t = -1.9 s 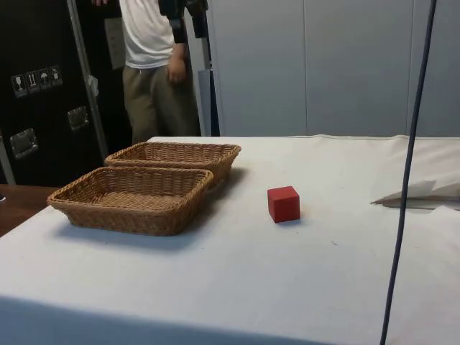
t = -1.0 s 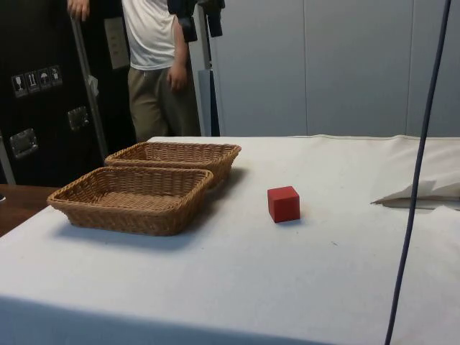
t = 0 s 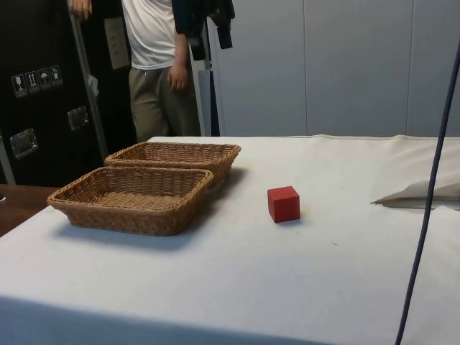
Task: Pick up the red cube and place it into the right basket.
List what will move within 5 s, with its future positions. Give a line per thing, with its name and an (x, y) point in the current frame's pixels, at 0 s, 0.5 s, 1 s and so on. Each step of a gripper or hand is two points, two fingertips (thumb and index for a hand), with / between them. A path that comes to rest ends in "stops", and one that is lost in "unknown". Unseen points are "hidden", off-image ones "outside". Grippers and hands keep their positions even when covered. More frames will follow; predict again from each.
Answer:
black robot gripper: (199, 59)/(226, 47) (200, 82)/(229, 68) (210, 99)/(240, 86) (224, 115)/(251, 102) (237, 131)/(260, 118) (247, 146)/(265, 132) (252, 160)/(264, 143) (258, 170)/(264, 152) (263, 177)/(264, 159) (269, 184)/(264, 166) (281, 190)/(270, 172)

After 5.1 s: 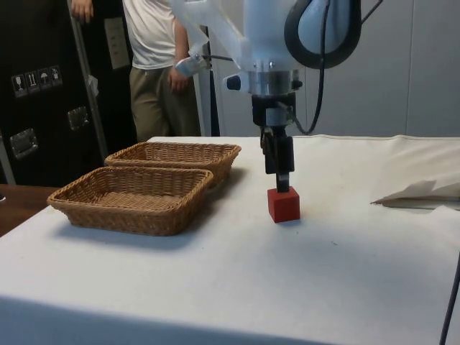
red cube: (284, 204) (284, 204) (284, 204) (284, 204) (284, 204) (283, 203) (281, 196) (276, 181) (270, 160) (256, 133) (240, 114)
black robot gripper: (283, 191)/(271, 173) (284, 199)/(270, 180) (291, 200)/(277, 181) (292, 208)/(278, 190) (291, 212)/(278, 194) (292, 216)/(281, 200) (290, 211)/(282, 200) (286, 195)/(278, 185) (279, 173)/(273, 166) (264, 146)/(259, 139) (248, 126)/(245, 121)
hand on the left: (93, 17)/(88, 23) (93, 17)/(88, 23) (93, 17)/(88, 23) (93, 17)/(88, 23) (93, 16)/(89, 22) (95, 13)/(91, 20) (95, 10)/(92, 16) stops

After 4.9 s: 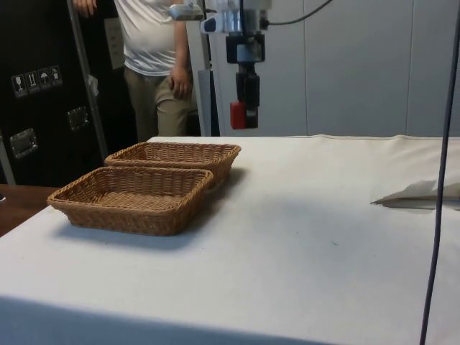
red cube: (244, 115) (226, 109) (210, 113) (198, 126) (198, 141) (195, 148) (194, 155) stops
black robot gripper: (252, 127)/(248, 122) (234, 121)/(232, 116) (218, 124)/(216, 119) (203, 137)/(203, 132) (202, 152)/(202, 146) (200, 158)/(200, 152) (195, 162)/(199, 152) (193, 156)/(198, 146) (192, 147)/(197, 139) (190, 138)/(195, 130) (184, 126)/(190, 118)

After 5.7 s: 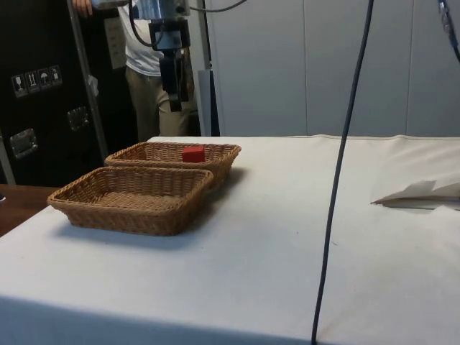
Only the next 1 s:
black robot gripper: (176, 111)/(184, 101) (180, 113)/(188, 103) (183, 116)/(193, 106)

